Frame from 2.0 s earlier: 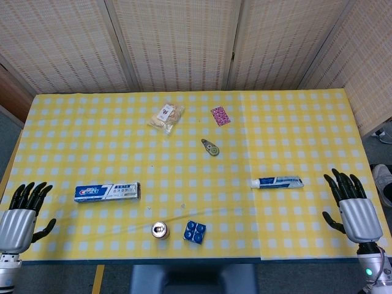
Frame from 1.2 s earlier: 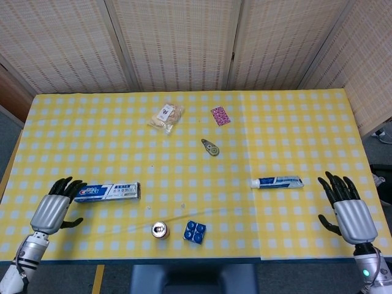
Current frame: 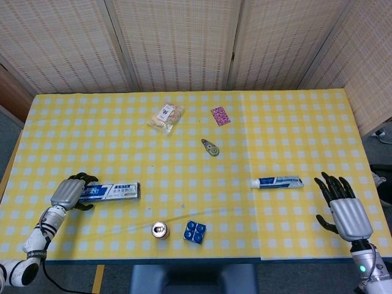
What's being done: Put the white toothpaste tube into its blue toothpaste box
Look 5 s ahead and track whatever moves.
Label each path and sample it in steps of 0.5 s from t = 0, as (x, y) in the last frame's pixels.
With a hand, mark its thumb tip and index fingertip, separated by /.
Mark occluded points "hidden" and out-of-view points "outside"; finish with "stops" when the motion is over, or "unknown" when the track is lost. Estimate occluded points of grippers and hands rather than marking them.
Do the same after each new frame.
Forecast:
blue toothpaste box: (107, 192) (108, 192) (111, 188) (115, 188) (120, 195) (118, 192) (115, 188) (115, 188) (114, 188) (115, 190) (125, 195)
white and blue toothpaste tube: (277, 183) (277, 183) (277, 183) (277, 183) (277, 183) (277, 183) (277, 183) (275, 183) (268, 179) (261, 178) (242, 184)
left robot hand: (93, 206)/(98, 180) (95, 203)/(97, 183) (100, 201)/(99, 181) (104, 200)/(103, 181) (110, 208)/(109, 188) (109, 206)/(106, 185) (106, 203)/(102, 182) (106, 203)/(103, 182) (105, 203)/(102, 182) (106, 204)/(103, 183) (115, 207)/(114, 187)
right robot hand: (317, 216)/(315, 178) (318, 216)/(316, 178) (319, 216)/(318, 178) (318, 215)/(316, 178) (313, 208)/(306, 175) (300, 193)/(291, 171) (295, 190)/(288, 170) (289, 189)/(282, 169) (284, 186)/(277, 167) (279, 184)/(272, 165) (264, 186)/(253, 167)

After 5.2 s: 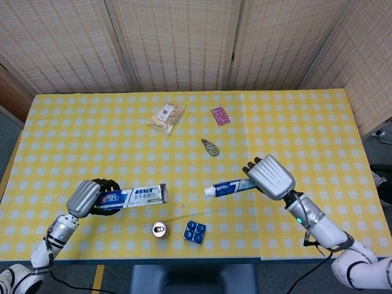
blue toothpaste box: (130, 198) (139, 198) (143, 201) (145, 200) (147, 198) (151, 197) (154, 195) (154, 194) (154, 194) (155, 192) (153, 183)
white and blue toothpaste tube: (233, 187) (213, 189) (206, 189) (203, 189) (200, 188) (188, 190) (177, 192) hidden hidden hidden hidden
left robot hand: (119, 209)/(119, 189) (127, 210)/(128, 190) (131, 212)/(132, 192) (133, 211)/(135, 190) (135, 210)/(136, 189) (140, 209)/(141, 188) (143, 207)/(143, 186) (143, 207)/(144, 185) (143, 207)/(143, 185) (143, 205)/(143, 183) (141, 200)/(139, 176)
right robot hand: (257, 187)/(244, 169) (236, 189)/(223, 171) (228, 188)/(215, 170) (225, 188)/(212, 170) (223, 188)/(210, 169) (212, 190)/(201, 171) (197, 194)/(187, 176) (190, 196)/(178, 177) (189, 196)/(175, 173) (187, 199)/(164, 163) (189, 206)/(171, 161)

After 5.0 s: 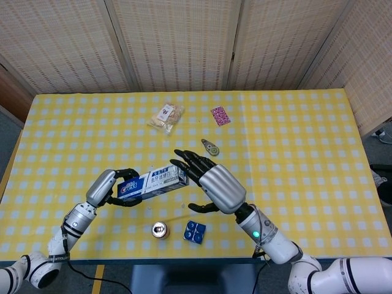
blue toothpaste box: (153, 183) (146, 178) (137, 175) (118, 171) (127, 180) (134, 187) (130, 191) (132, 194) (135, 196) (137, 195) (138, 197)
white and blue toothpaste tube: hidden (151, 174) (141, 171) (120, 166) (131, 176) hidden hidden hidden hidden hidden hidden
left robot hand: (141, 200)/(139, 176) (136, 198)/(132, 170) (130, 197)/(125, 168) (117, 195)/(108, 164) (124, 201)/(116, 173) (126, 203)/(122, 182) (121, 206)/(118, 185) (122, 207)/(120, 187) (124, 208)/(123, 188) (125, 208)/(127, 183) (118, 210)/(119, 171)
right robot hand: (189, 206)/(171, 161) (211, 202)/(203, 149) (242, 203)/(232, 157) (259, 209)/(248, 166) (260, 213)/(246, 172) (265, 214)/(250, 175) (280, 212)/(270, 173) (283, 213)/(275, 174) (283, 214)/(275, 175) (285, 216)/(278, 176) (292, 216)/(286, 176)

